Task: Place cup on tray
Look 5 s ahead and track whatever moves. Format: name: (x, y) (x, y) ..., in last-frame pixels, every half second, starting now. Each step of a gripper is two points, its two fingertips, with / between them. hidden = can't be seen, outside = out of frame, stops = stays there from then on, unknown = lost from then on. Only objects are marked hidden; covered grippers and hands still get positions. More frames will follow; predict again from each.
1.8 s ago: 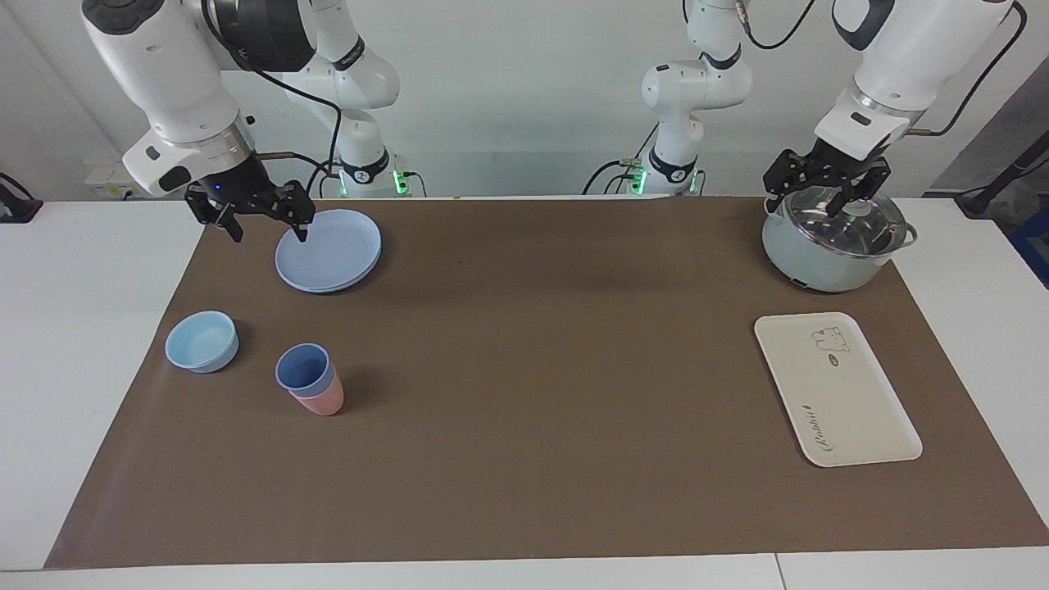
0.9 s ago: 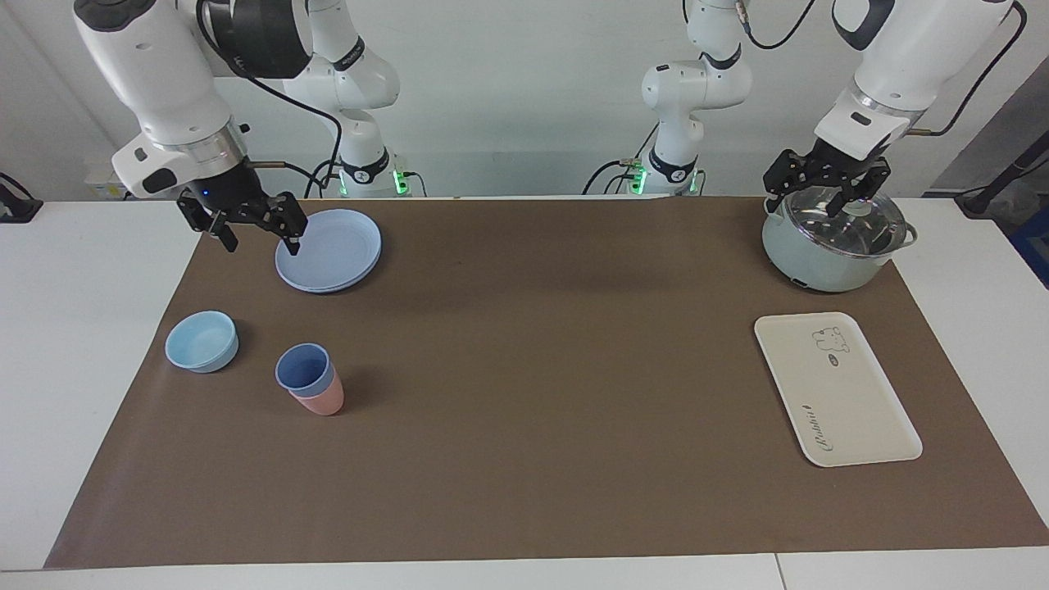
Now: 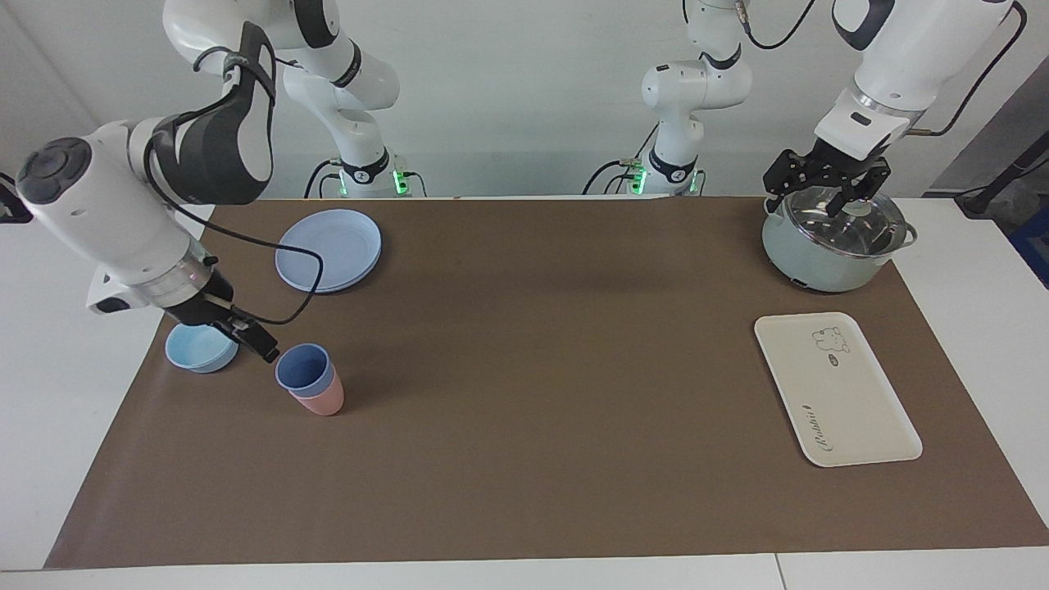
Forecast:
blue cup: (308, 377) (308, 377) (308, 377) (308, 377) (324, 363) (342, 341) (403, 297) (476, 260) (520, 249) (529, 243) (529, 243)
pink cup: (316, 387) (316, 387) (316, 387) (316, 387) (330, 377) (347, 357) (405, 313) (475, 280) (515, 269) (524, 262) (524, 262)
robot's left gripper: (773, 208)/(829, 211) (773, 208)/(829, 211) (773, 208)/(829, 211) (773, 208)/(829, 211) (773, 208)/(829, 211) (773, 208)/(829, 211) (773, 208)/(829, 211) (770, 208)/(826, 212) (653, 236)/(703, 232) (553, 213)/(594, 213) (544, 220)/(577, 219)
robot's right gripper: (232, 352)/(266, 376) (252, 394)/(277, 424) (286, 399)/(303, 433) (306, 388)/(321, 422) (326, 374)/(337, 405) (350, 349)/(361, 378) (401, 310)/(416, 338) (462, 278)/(476, 309) (505, 264)/(516, 297) (516, 257)/(527, 290) (516, 258)/(527, 291)

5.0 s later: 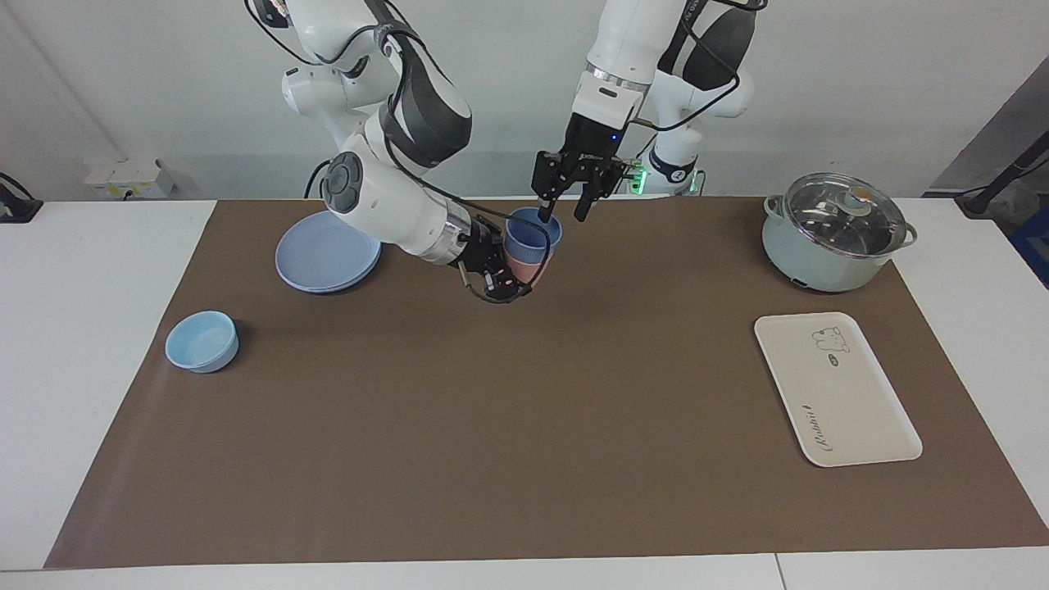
blue cup: (529, 243) (528, 243) (532, 217) (591, 206) (711, 248) (818, 318) (851, 357) (844, 367) stops
pink cup: (524, 262) (523, 263) (519, 262) (487, 275) (426, 306) (370, 347) (340, 368) (327, 375) (315, 379) stops
robot's left gripper: (543, 220)/(577, 219) (536, 225)/(548, 225) (550, 211)/(553, 211) (593, 173)/(596, 173) (760, 243)/(762, 242) (864, 307)/(866, 306) (867, 351)/(869, 351) (860, 339)/(892, 338) (809, 271)/(868, 278) (740, 235)/(796, 240) (759, 218)/(817, 220)
robot's right gripper: (516, 258)/(527, 291) (515, 259)/(526, 292) (513, 258)/(523, 291) (491, 268)/(497, 303) (421, 309)/(421, 344) (377, 347)/(374, 382) (350, 364)/(343, 399) (336, 370)/(326, 405) (320, 372)/(305, 412) (268, 356)/(269, 392) (239, 316)/(274, 322)

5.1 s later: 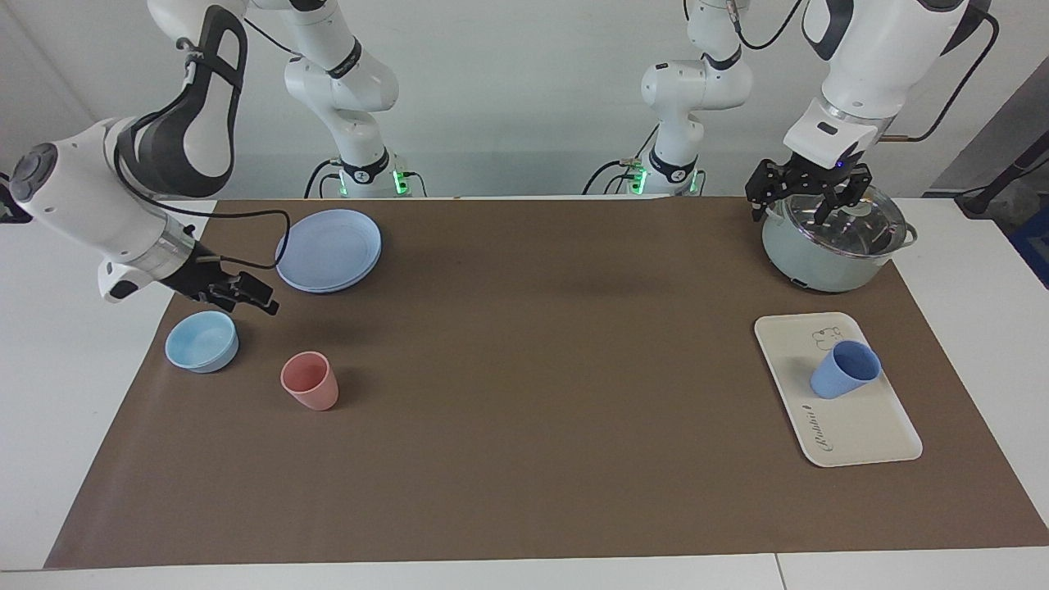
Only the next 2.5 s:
robot's right gripper: (232, 305)/(275, 307) (231, 267)/(287, 263) (215, 227)/(280, 223) (231, 220)/(294, 221) (228, 215)/(289, 216) (226, 212)/(287, 213)

